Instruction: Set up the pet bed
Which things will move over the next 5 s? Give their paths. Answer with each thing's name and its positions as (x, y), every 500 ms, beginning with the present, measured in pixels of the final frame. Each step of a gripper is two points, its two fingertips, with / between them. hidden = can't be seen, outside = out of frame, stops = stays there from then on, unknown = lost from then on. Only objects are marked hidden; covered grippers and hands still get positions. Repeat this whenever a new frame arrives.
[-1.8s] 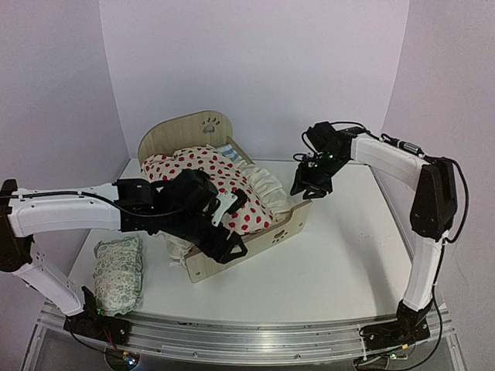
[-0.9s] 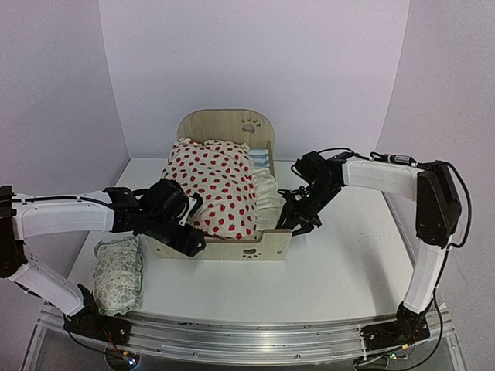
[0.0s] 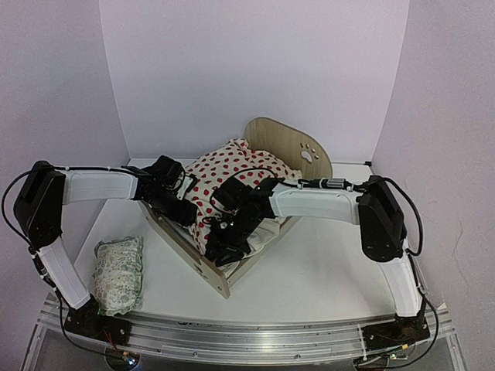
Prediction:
wooden pet bed: (244, 205) (244, 205) (244, 205) (244, 205) (249, 200) (265, 197) (278, 198) stops
strawberry-print ruffled cushion: (236, 199) (230, 202) (230, 202) (230, 202) (231, 197) (248, 189) (267, 187) stops
robot's left gripper: (177, 212)/(196, 221) (170, 195)/(190, 202) (154, 204)/(182, 201) (133, 227)/(157, 209) (151, 233)/(173, 219) (171, 210)/(194, 203) (176, 191)/(198, 188) (182, 169)/(200, 178) (216, 189)/(225, 206) (215, 207)/(221, 222) (212, 206)/(218, 222)
robot's right gripper: (206, 262)/(217, 265) (218, 248)/(235, 248) (269, 176)/(290, 175) (311, 152)/(333, 150) (314, 163)/(321, 162) (331, 179)/(337, 178) (349, 200)/(368, 205) (356, 162)/(382, 168) (359, 138)/(385, 150) (349, 148)/(374, 163) (331, 148)/(357, 161)

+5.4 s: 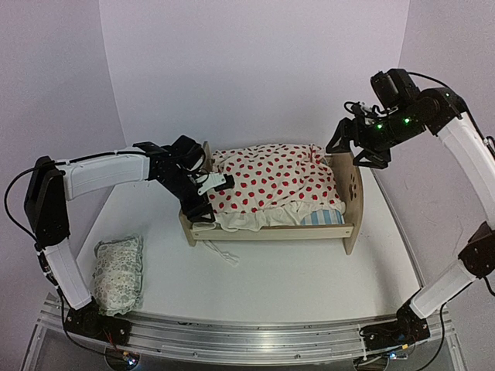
robot's left gripper: (207, 204)/(214, 222) (208, 207)/(213, 221) (210, 216)/(210, 217) (214, 195)/(214, 195) (214, 188)/(214, 188) (216, 174)/(216, 174) (216, 177)/(216, 177) (214, 188)/(214, 188) (215, 185)/(215, 185) (216, 188)/(216, 188) (216, 189)/(216, 189)
robot's right gripper: (327, 150)/(353, 162) (323, 148)/(349, 160) (323, 149)/(349, 160) (320, 150)/(346, 160) (306, 156)/(328, 166) (277, 187)/(290, 191) (212, 254)/(224, 242) (186, 240)/(197, 229) (186, 219)/(196, 211) (191, 215)/(200, 208) (192, 212)/(198, 208)

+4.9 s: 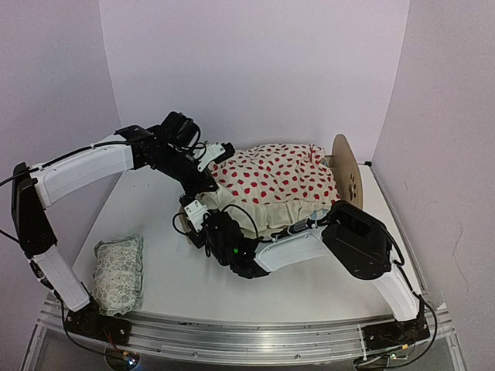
robot's left gripper: (216, 189)/(216, 189) (216, 189)/(216, 189) (216, 189)/(216, 189) (216, 189)/(216, 189) (217, 187)/(217, 187) (216, 187)/(216, 187) (216, 187)/(216, 187) (216, 187)/(216, 187) (218, 185)/(218, 185) (218, 182)/(218, 182) (221, 179)/(221, 179)
robot's right gripper: (192, 212)/(198, 208) (199, 218)/(205, 213) (195, 212)/(202, 207) (195, 213)/(204, 208) (197, 213)/(204, 210) (196, 214)/(201, 211) (198, 210)/(198, 210) (204, 216)/(204, 216) (203, 219)/(203, 219) (195, 221)/(195, 221) (189, 218)/(189, 218)

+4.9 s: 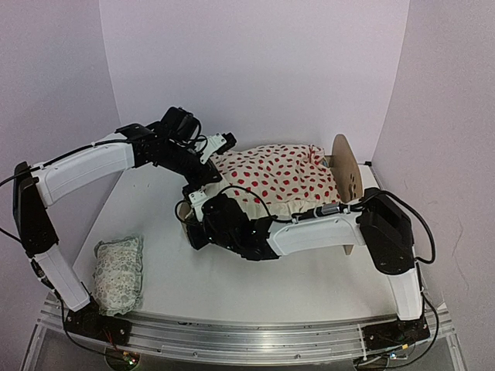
robot's left gripper: (220, 180)/(220, 181) (227, 172)/(227, 172) (230, 167)/(230, 167) (234, 158)/(234, 158) (237, 151)/(237, 151) (239, 147)/(239, 147) (241, 146)/(241, 146) (245, 156)/(245, 156) (234, 174)/(235, 174) stops
robot's right gripper: (188, 219)/(189, 219) (193, 215)/(193, 215) (192, 212)/(192, 212) (193, 205)/(193, 205) (195, 200)/(195, 200) (196, 196)/(196, 196) (198, 197)/(198, 197) (204, 209)/(204, 209) (235, 186)/(248, 186) (223, 204)/(233, 202) (202, 230)/(214, 225)

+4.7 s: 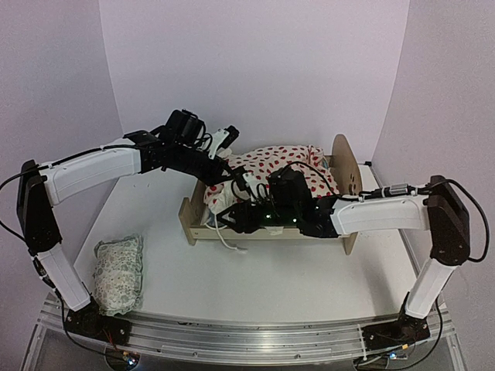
robot's left gripper: (234, 177)/(234, 177) (232, 175)/(232, 175) (231, 170)/(231, 170) (232, 169)/(233, 169) (232, 168)/(232, 168) (230, 165)/(230, 165) (230, 159)/(230, 159) (230, 156)/(230, 156) (228, 151)/(228, 152) (227, 155)/(227, 155) (223, 171)/(223, 172)
robot's right gripper: (218, 217)/(227, 213) (198, 234)/(211, 228) (214, 234)/(228, 228) (216, 219)/(231, 215) (214, 209)/(214, 209) (202, 202)/(203, 202) (196, 195)/(197, 195) (191, 189)/(191, 189) (185, 186)/(186, 186) (193, 196)/(193, 196) (195, 211)/(210, 208)

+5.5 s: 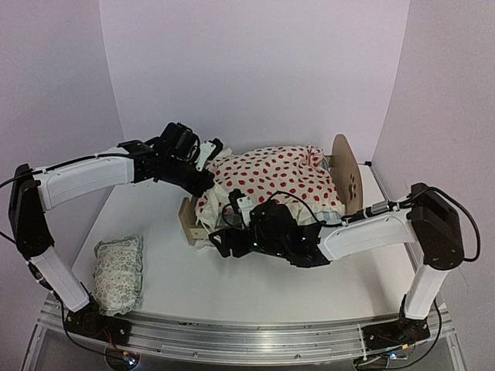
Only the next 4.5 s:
wooden pet bed: (278, 199) (278, 199) (278, 199) (278, 199) (278, 199) (279, 198) (280, 195) (279, 190) stops
robot's left gripper: (211, 185)/(212, 186) (198, 186)/(214, 194) (178, 174)/(207, 185) (169, 193)/(192, 201) (177, 204)/(193, 208) (182, 214)/(190, 217) (182, 207)/(184, 207) (184, 202)/(187, 202) stops
robot's right gripper: (210, 237)/(233, 228) (224, 249)/(248, 239) (230, 256)/(252, 244) (218, 266)/(236, 255) (215, 263)/(229, 255) (215, 259)/(229, 252) (216, 257)/(230, 251) (205, 258)/(219, 250) (200, 249)/(218, 240) (199, 237)/(217, 231)

